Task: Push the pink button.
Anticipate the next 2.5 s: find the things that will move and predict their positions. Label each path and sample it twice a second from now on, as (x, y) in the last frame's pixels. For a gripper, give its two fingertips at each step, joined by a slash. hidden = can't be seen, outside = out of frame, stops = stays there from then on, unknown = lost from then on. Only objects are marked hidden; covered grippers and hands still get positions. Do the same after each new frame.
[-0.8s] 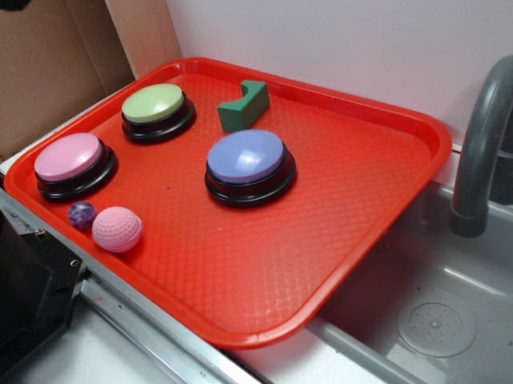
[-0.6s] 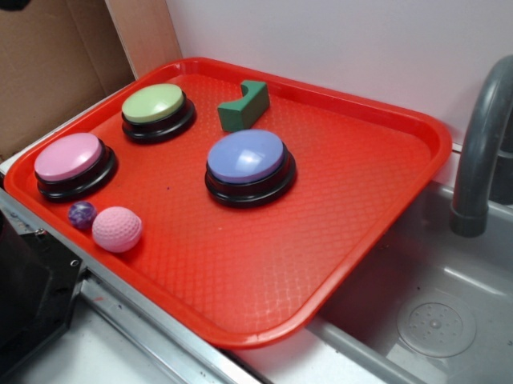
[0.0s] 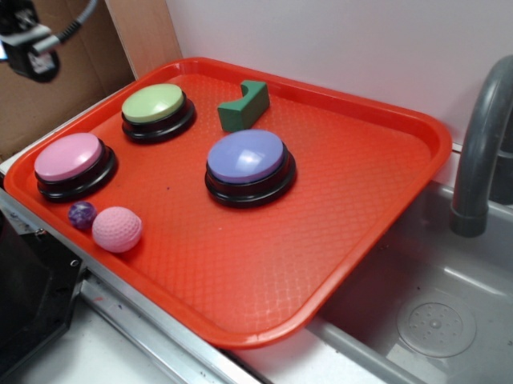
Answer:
robot's right gripper: (14, 63)/(50, 79) (67, 135)/(103, 154) (66, 141)/(104, 161) (19, 113)/(61, 129) (8, 96)/(49, 114) outside/(43, 98)

